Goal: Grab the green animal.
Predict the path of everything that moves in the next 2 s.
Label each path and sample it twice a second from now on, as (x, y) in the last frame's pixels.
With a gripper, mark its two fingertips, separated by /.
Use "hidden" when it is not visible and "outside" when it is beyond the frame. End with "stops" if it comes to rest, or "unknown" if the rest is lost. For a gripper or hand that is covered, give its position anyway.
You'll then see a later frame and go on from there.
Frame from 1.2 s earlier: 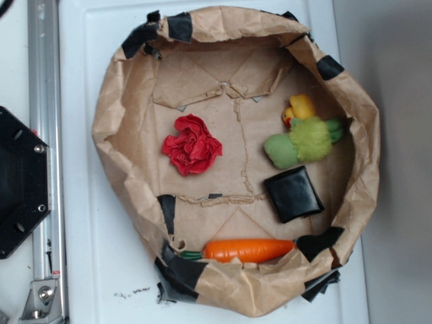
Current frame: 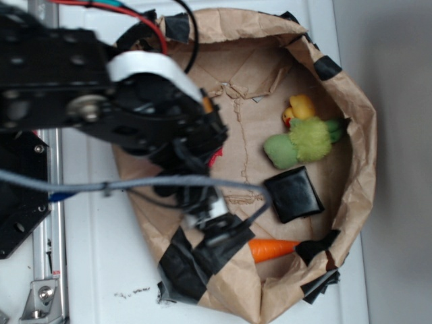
green plush animal: (304, 142) (304, 142) (305, 142) (284, 143) (249, 146)
black square wallet: (294, 194) (293, 198) (292, 202) (280, 208) (261, 216)
orange toy carrot: (243, 251) (243, 251) (243, 251) (239, 251) (232, 251)
robot's right gripper: (200, 123)/(225, 181) (239, 88)/(273, 139) (277, 94)/(316, 135) (306, 114)/(333, 148) (266, 125)/(276, 164)

